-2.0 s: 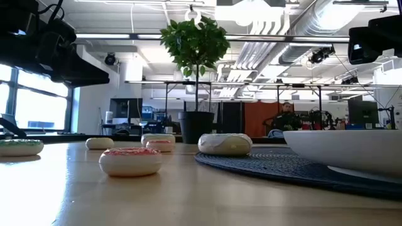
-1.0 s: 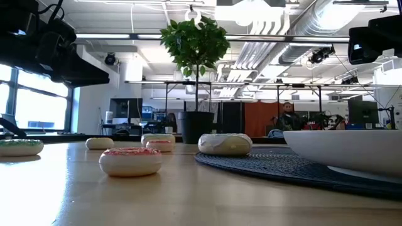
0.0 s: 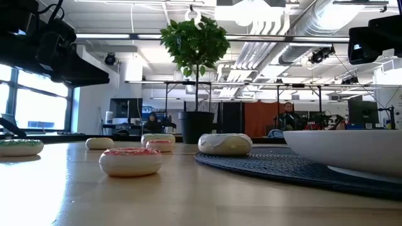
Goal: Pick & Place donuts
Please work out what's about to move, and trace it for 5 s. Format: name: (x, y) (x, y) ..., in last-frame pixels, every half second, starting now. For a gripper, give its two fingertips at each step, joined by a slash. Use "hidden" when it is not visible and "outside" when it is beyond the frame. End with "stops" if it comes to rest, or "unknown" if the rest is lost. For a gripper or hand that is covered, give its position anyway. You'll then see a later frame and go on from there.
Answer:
robot's left gripper: (109, 81)/(108, 77) (109, 81)/(108, 77) (109, 81)/(108, 77) (109, 81)/(108, 77) (109, 81)/(108, 77) (109, 81)/(108, 77) (109, 81)/(108, 77) (108, 81)/(105, 75) (107, 80)/(103, 73) (113, 57)/(110, 47) (117, 40)/(113, 30)
robot's right gripper: (370, 26)/(352, 33) (370, 26)/(352, 33) (370, 26)/(352, 33) (370, 26)/(352, 33) (370, 26)/(352, 33) (370, 26)/(352, 33) (370, 26)/(352, 33) (370, 26)/(352, 33) (370, 26)/(352, 33) (370, 26)/(352, 33) outside/(354, 7)

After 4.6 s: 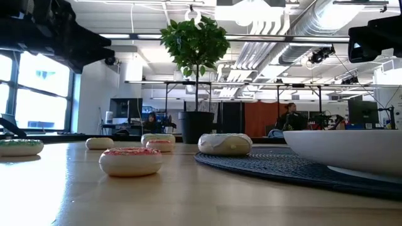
large donut with pale blue icing: (158, 141) (158, 141) (158, 141) (158, 141) (158, 141) (158, 141) (199, 107) (245, 89) (284, 95) (304, 105) (324, 114)
robot's left gripper: (115, 52)/(111, 43) (117, 37)/(114, 27) (117, 36)/(115, 26) (128, 25)/(127, 16) (150, 90)/(155, 88) (160, 136)/(166, 138) (187, 124)/(187, 124) (251, 70)/(253, 68) (305, 81)/(307, 79) (331, 108)/(333, 106) (327, 123)/(334, 119)
robot's right gripper: (369, 26)/(351, 32) outside/(348, 8) outside (279, 2)/(279, 6) (269, 24)/(272, 27) (270, 27)/(272, 30) (270, 29)/(272, 33) (295, 39)/(302, 40) (319, 51)/(316, 55) (338, 81)/(337, 86) (337, 80)/(337, 86)

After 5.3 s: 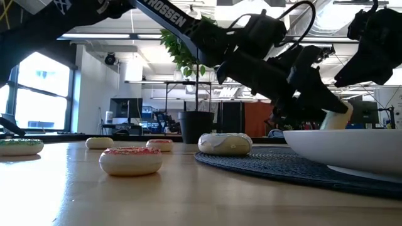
large donut with pale blue icing: (336, 120) (327, 126) (319, 131) (318, 133) (318, 133) (318, 133) (318, 133) (318, 133) (317, 133) stops
large donut with white icing: (225, 144) (225, 144) (225, 144) (225, 144) (225, 144) (225, 144) (225, 144) (225, 144) (225, 143) (224, 142) (233, 123)
robot's left gripper: (332, 122)/(344, 113) (330, 121)/(343, 112) (329, 112)/(342, 104) (318, 90)/(329, 76) (238, 67)/(244, 57) (179, 24)/(180, 13) (120, 1)/outside (119, 62)/(114, 53) (115, 68)/(109, 57) (114, 70)/(107, 60) (113, 72)/(106, 62)
robot's right gripper: (336, 80)/(336, 85) (337, 83)/(336, 90) (353, 114)/(353, 122) (330, 73)/(328, 81) (324, 66)/(320, 70) (301, 44)/(300, 50) (267, 49)/(267, 56) (226, 99)/(229, 102) (228, 139)/(232, 140) (225, 140)/(229, 143) (228, 152)/(229, 153)

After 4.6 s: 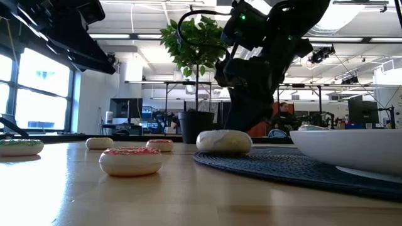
large donut with white icing: (224, 142) (235, 119) (269, 87) (344, 104) (357, 128) (354, 132) stops
robot's left gripper: (113, 71)/(106, 60) (113, 72)/(106, 62) (112, 73)/(105, 63) (110, 74)/(103, 65) (111, 74)/(103, 65) (111, 74)/(103, 65) (111, 73)/(104, 64) (109, 74)/(101, 63) (41, 77)/(2, 49) outside outside
robot's right gripper: (226, 141)/(230, 144) (225, 147)/(226, 147) (266, 77)/(266, 78) (351, 90)/(351, 90) (359, 125)/(360, 125) (365, 127)/(370, 128) (330, 114)/(335, 116) (253, 23)/(251, 32) (230, 56)/(229, 63) (230, 51)/(228, 58) (227, 57)/(226, 62)

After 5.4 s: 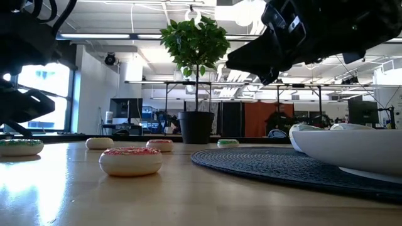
large donut with purple striped icing: hidden hidden (106, 83) (146, 54) (155, 43) (164, 31) (166, 41) (169, 50) (172, 59) (174, 64) (176, 68)
robot's left gripper: outside outside (128, 81)/(127, 80) (150, 70)/(150, 69) (155, 65)/(155, 64) (167, 45)/(167, 44) (167, 42)/(167, 41) (170, 46)/(170, 45) (171, 69)/(171, 68) (176, 68)/(176, 67) (177, 74)/(176, 65)
robot's right gripper: (226, 60)/(225, 66) (225, 63)/(224, 67) (211, 43)/(209, 48) (215, 39)/(207, 33) (197, 45)/(193, 34) (182, 24)/(179, 14) (180, 35)/(176, 23) (182, 42)/(180, 38) (186, 54)/(185, 52) (191, 61)/(190, 60) (191, 63)/(190, 62)

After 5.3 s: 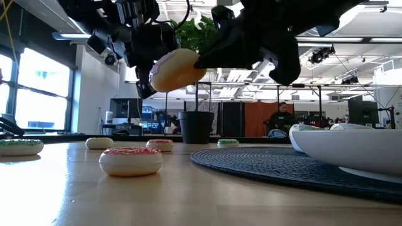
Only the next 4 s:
large donut with pale blue icing: (310, 134) (310, 134) (310, 134) (310, 134) (307, 134) (305, 133) (302, 133) (298, 134) (298, 134)
large donut with purple striped icing: (178, 70) (228, 103) (302, 98) (338, 105) (339, 109) (337, 108) (338, 113) (343, 126) (346, 129)
small white bowl: (313, 144) (313, 144) (313, 144) (312, 144) (310, 144) (308, 144) (304, 144) (301, 144) (300, 144)
robot's right gripper: (193, 68)/(193, 67) (234, 84)/(234, 84) (321, 78)/(321, 78) (336, 77)/(336, 76) (336, 86)/(334, 85) (331, 81)/(330, 80) (349, 100)/(343, 94) (371, 109)/(355, 102) (333, 82)/(324, 79)

